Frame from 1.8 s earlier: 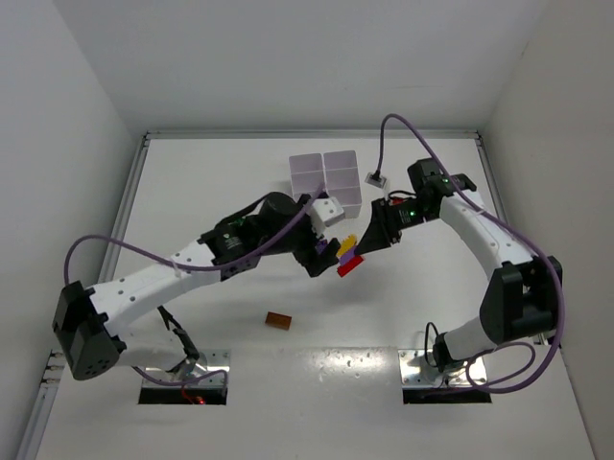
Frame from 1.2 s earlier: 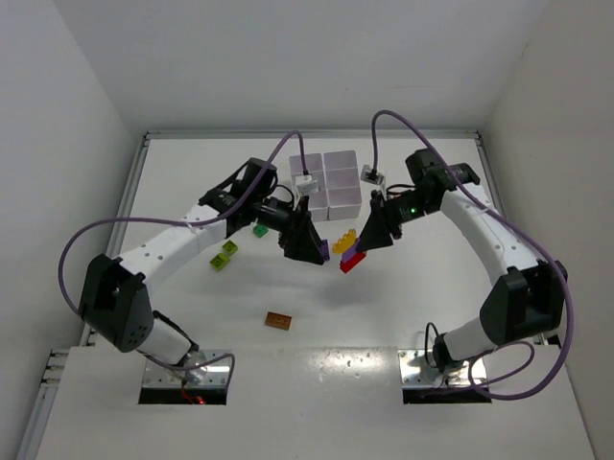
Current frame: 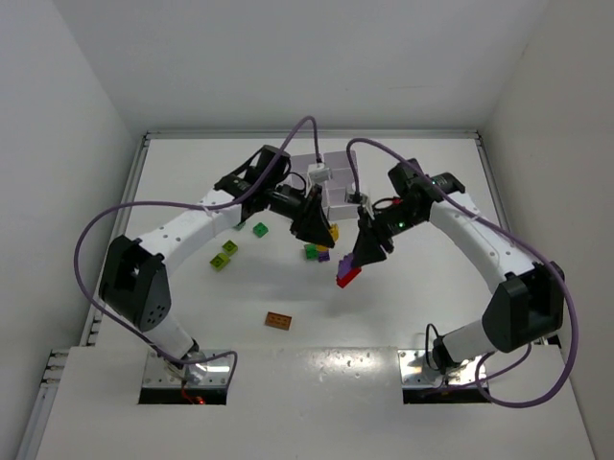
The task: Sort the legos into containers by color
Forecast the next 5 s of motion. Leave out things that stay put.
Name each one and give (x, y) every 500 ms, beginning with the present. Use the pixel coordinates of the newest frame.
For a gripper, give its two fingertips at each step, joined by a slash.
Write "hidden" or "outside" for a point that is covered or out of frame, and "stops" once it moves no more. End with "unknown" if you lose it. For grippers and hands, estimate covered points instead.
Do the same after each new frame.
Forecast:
yellow lego brick: (328, 237) (338, 281) (375, 305) (381, 310) (386, 315) stops
long red lego brick: (348, 276) (391, 230) (408, 203) (406, 204) (401, 207) (372, 211) (361, 207) (358, 201) (353, 203) (354, 202) (365, 229)
curved purple lego brick: (346, 265) (391, 221) (410, 194) (408, 196) (402, 198) (375, 201) (363, 196) (361, 192) (356, 193) (356, 193) (363, 190)
robot's left gripper: (334, 237)/(334, 244) (335, 270)/(334, 280) (380, 305)/(379, 315) (390, 302)/(390, 319) (364, 208)/(368, 223) (347, 215)/(349, 218) (349, 209)/(344, 212) (347, 214)/(341, 216) (349, 212)/(345, 214) (349, 213)/(347, 215) (361, 244)/(361, 248)
robot's right gripper: (352, 264)/(352, 256) (394, 227)/(400, 225) (421, 191)/(427, 194) (424, 191)/(430, 195) (408, 200)/(413, 201) (378, 203)/(379, 201) (372, 194)/(372, 192) (368, 191)/(368, 189) (363, 192)/(364, 190) (362, 190)/(364, 189) (358, 181)/(360, 180)

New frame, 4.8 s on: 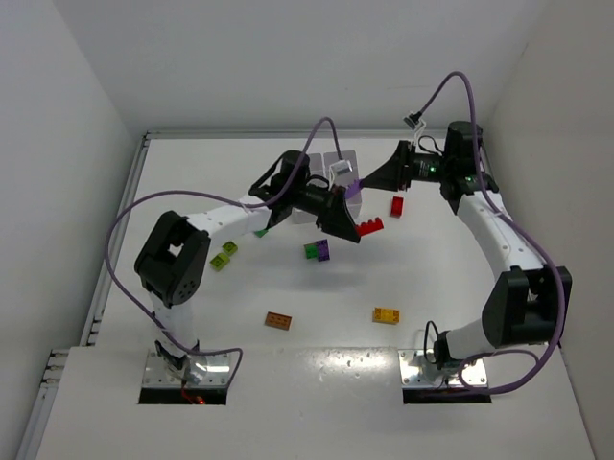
long red lego brick: (369, 227) (355, 234) (353, 232) (369, 222) (383, 220) (388, 225) (394, 230) stops
curved purple lego brick: (354, 188) (383, 196) (403, 222) (413, 255) (417, 268) (418, 264) stops
robot's left gripper: (361, 237)/(360, 240) (344, 249)/(346, 253) (333, 239)/(339, 245) (360, 226)/(366, 232) (378, 235)/(384, 241) (384, 232)/(392, 240) (373, 233)/(383, 245) (327, 201)/(339, 216) (265, 243)/(276, 258) (256, 240)/(268, 255) (255, 242)/(267, 255)
robot's right gripper: (360, 182)/(361, 181) (382, 179)/(388, 179) (405, 212)/(413, 210) (412, 254)/(420, 252) (415, 263)/(423, 260) (416, 261)/(424, 258) (410, 258)/(427, 250) (366, 246)/(378, 232) (333, 257)/(343, 241) (321, 253)/(331, 238) (319, 259)/(329, 244)

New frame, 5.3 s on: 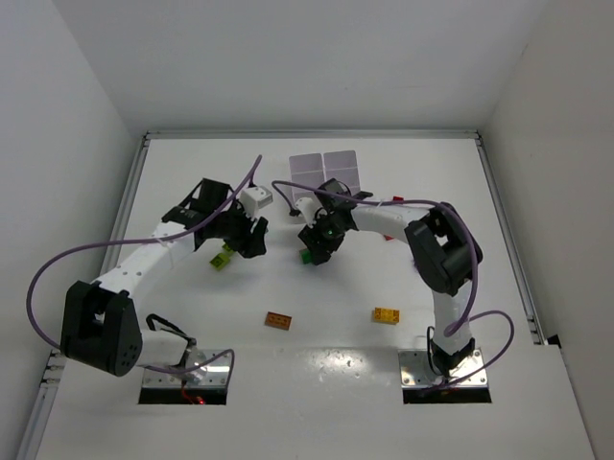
rectangular purple lego brick: hidden hidden hidden hidden hidden hidden (300, 254) (296, 244) (298, 234) stops
brown lego plate: (311, 254) (315, 247) (314, 242) (305, 247) (295, 255) (293, 256) (292, 256) (287, 245) (289, 233) stops
small green lego brick: (307, 256) (313, 249) (314, 248) (305, 255) (296, 262) (294, 263) (291, 264) (285, 255) (288, 244) stops
robot's left gripper: (253, 239)/(266, 251) (267, 251)/(275, 261) (285, 252)/(287, 257) (291, 252)/(291, 255) (292, 253)/(292, 255) (294, 255)/(293, 256) (293, 257)/(293, 258) (282, 252)/(283, 255) (289, 227)/(293, 236) (287, 231)/(292, 240) (288, 232)/(293, 240)
robot's right gripper: (316, 262)/(323, 250) (322, 258)/(327, 252) (320, 242)/(323, 234) (314, 251)/(316, 242) (305, 258)/(306, 248) (304, 256)/(305, 246) (303, 263)/(307, 239) (319, 268)/(326, 245) (315, 234)/(327, 233) (306, 222)/(312, 221) (310, 239)/(319, 233)

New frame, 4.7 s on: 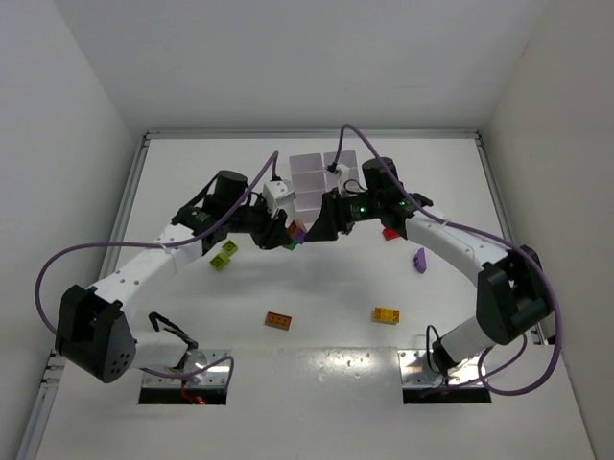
rectangular purple lego brick: (300, 234) (302, 235) (304, 234) (304, 232) (306, 231) (308, 230) (323, 224) (375, 220) (427, 263) (434, 268) (431, 264)
brown lego plate: (292, 231) (293, 231) (295, 231) (296, 230) (298, 230) (300, 228) (301, 226) (303, 226) (310, 233) (316, 236) (322, 240)
small green lego brick: (290, 243) (291, 243) (293, 243) (294, 242) (295, 241) (297, 239) (298, 236) (300, 236) (307, 243) (314, 248) (321, 252)
robot's left gripper: (287, 232)/(292, 240) (289, 231)/(294, 240) (291, 232)/(296, 241) (292, 232)/(297, 241) (293, 230)/(298, 239) (296, 228)/(301, 237) (297, 225)/(302, 234) (295, 224)/(301, 234) (303, 234)/(308, 243) (311, 236)/(315, 245) (318, 243)/(320, 250)
robot's right gripper: (305, 237)/(313, 232) (309, 239)/(317, 233) (304, 249)/(308, 242) (303, 243)/(307, 239) (305, 239)/(309, 237) (307, 234)/(311, 233) (311, 230)/(315, 229) (380, 223)/(385, 222) (439, 274)/(444, 272) (435, 279)/(446, 276) (409, 229)/(419, 221)

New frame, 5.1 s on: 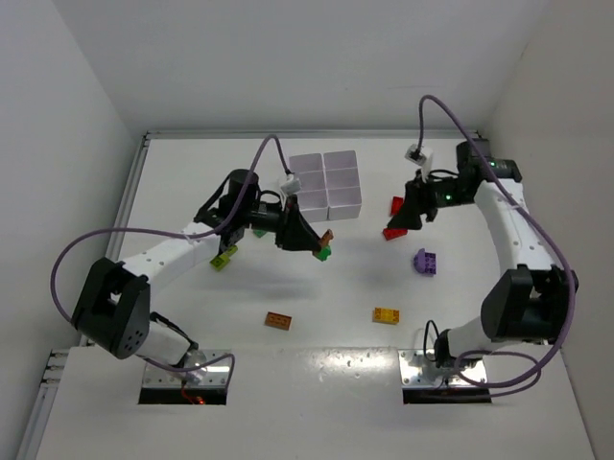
brown lego plate: (323, 241) (324, 230) (319, 222) (319, 220) (318, 220) (314, 220) (296, 242) (285, 257) stops
small green lego brick: (322, 253) (324, 240) (319, 232) (319, 231) (318, 231) (318, 233) (334, 258) (322, 263) (272, 227) (269, 226) (275, 217)
robot's left gripper: (320, 241)/(321, 247) (322, 227)/(321, 232) (315, 221)/(315, 226) (315, 220)/(314, 224) (315, 220)/(315, 224) (312, 214)/(312, 218) (270, 184)/(270, 184) (253, 212)/(254, 212) (208, 204)/(233, 204) (227, 207)/(241, 210) (228, 213)/(246, 218)
robot's right gripper: (388, 226)/(395, 216) (335, 229)/(338, 220) (330, 239)/(328, 228) (329, 239)/(326, 226) (319, 233)/(320, 222) (313, 230)/(314, 226) (334, 256)/(334, 251) (319, 265)/(320, 259) (264, 224)/(268, 218) (267, 226)/(272, 221) (273, 216)/(278, 211)

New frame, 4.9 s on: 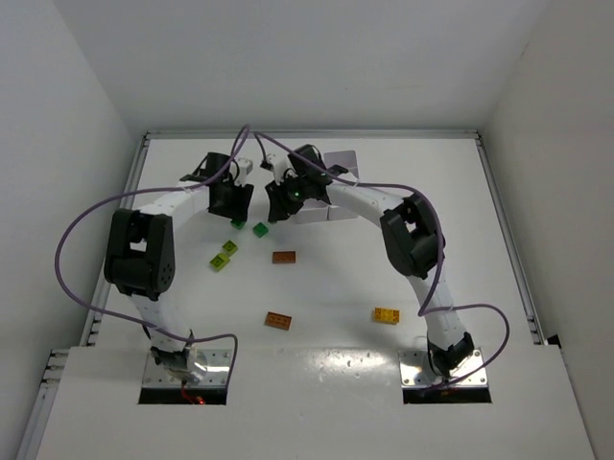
small green lego brick: (237, 222) (237, 222) (252, 202) (269, 179) (290, 157) (311, 162) (314, 161) hidden hidden hidden hidden
robot's left gripper: (230, 214)/(247, 219) (232, 220)/(248, 225) (239, 222)/(248, 225) (259, 197)/(267, 200) (286, 157)/(294, 160) (304, 163)/(312, 166) (307, 160)/(316, 162) (302, 151)/(319, 154) (195, 126)/(216, 123) (181, 161)/(202, 159) (182, 163)/(203, 161)
robot's right gripper: (271, 218)/(277, 213) (278, 211)/(284, 206) (297, 169)/(304, 164) (309, 154)/(317, 150) (302, 163)/(318, 155) (319, 150)/(338, 141) (328, 157)/(347, 148) (325, 168)/(341, 160) (269, 210)/(279, 198) (260, 229)/(273, 216) (257, 238)/(271, 224)

